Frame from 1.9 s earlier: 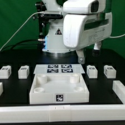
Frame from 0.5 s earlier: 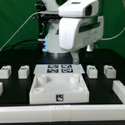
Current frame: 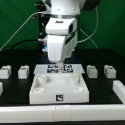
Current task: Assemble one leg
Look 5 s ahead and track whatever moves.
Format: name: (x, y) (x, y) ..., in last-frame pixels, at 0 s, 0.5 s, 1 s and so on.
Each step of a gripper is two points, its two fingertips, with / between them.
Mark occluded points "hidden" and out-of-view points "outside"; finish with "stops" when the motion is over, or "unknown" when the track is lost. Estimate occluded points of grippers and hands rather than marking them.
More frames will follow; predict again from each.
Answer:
white square tabletop: (59, 88) (59, 88) (59, 88) (59, 88) (59, 88) (59, 88) (60, 88) (70, 90) (86, 93) (91, 95) (93, 96)
gripper: (62, 70)/(67, 63) (61, 74)/(64, 66) (61, 74)/(62, 66) (56, 80)/(55, 72) (53, 82)/(53, 73) (53, 78)/(53, 77) (53, 78)/(53, 77) (60, 79)/(60, 78) (76, 83)/(76, 82) (82, 85)/(81, 84) (82, 85)/(82, 83)

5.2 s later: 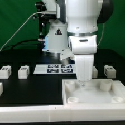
gripper: (83, 86)/(82, 80) (82, 77)/(84, 70) (82, 73)/(89, 67) (81, 73)/(89, 67) (87, 73)/(98, 68) (93, 74)/(106, 69) (93, 72)/(109, 68) (101, 70)/(118, 67) (99, 69)/(117, 66) (104, 69)/(121, 67) (103, 70)/(120, 68)

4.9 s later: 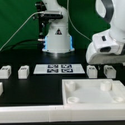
white table leg with tags: (110, 72) (110, 72) (110, 72) (110, 72) (110, 72) (111, 71) (108, 59) (109, 60) (110, 61) (110, 60) (107, 55)
gripper: (103, 69)/(120, 68) (103, 71)/(120, 69) (103, 72)/(119, 71) (103, 74)/(119, 72) (106, 73)/(116, 73) (107, 73)/(115, 73) (106, 63)/(114, 62) (106, 62)/(114, 62) (104, 60)/(113, 59) (107, 60)/(115, 59) (102, 53)/(111, 52)

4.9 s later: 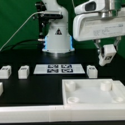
white table leg with tags: (107, 55) (105, 56) (104, 62) (104, 65) (105, 67) (115, 67) (115, 69) (115, 72) (116, 76) (117, 79) (119, 81)
gripper: (103, 54)/(112, 53) (101, 54)/(110, 53) (96, 59)/(105, 58) (99, 62)/(109, 61) (99, 65)/(109, 64) (113, 62)/(123, 60) (110, 65)/(120, 64) (114, 68)/(124, 67) (110, 75)/(120, 73) (111, 75)/(122, 74) (115, 76)/outside

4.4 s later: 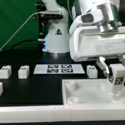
white table leg with tags: (117, 79) (118, 81) (120, 83) (121, 85) (121, 85) (120, 84) (119, 84) (114, 84) (110, 83) (114, 83) (114, 83)
gripper: (110, 75)/(120, 74) (115, 76)/outside (118, 79)/outside (117, 80)/outside (117, 80)/outside (111, 81)/outside (102, 78)/outside (98, 73)/(121, 70) (102, 73)/(124, 68) (102, 74)/(123, 67) (102, 75)/(123, 68)

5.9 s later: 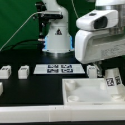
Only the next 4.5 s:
white square tabletop: (93, 94) (93, 94) (93, 94) (93, 94) (93, 94) (93, 94) (91, 93) stops
gripper: (104, 75)/outside (102, 77)/(123, 72) (102, 76)/(124, 71) (107, 76)/(118, 73) (108, 76)/(117, 73) (108, 76)/(119, 74) (107, 75)/(119, 75) (112, 73)/(123, 75) (110, 72)/outside (107, 76)/outside

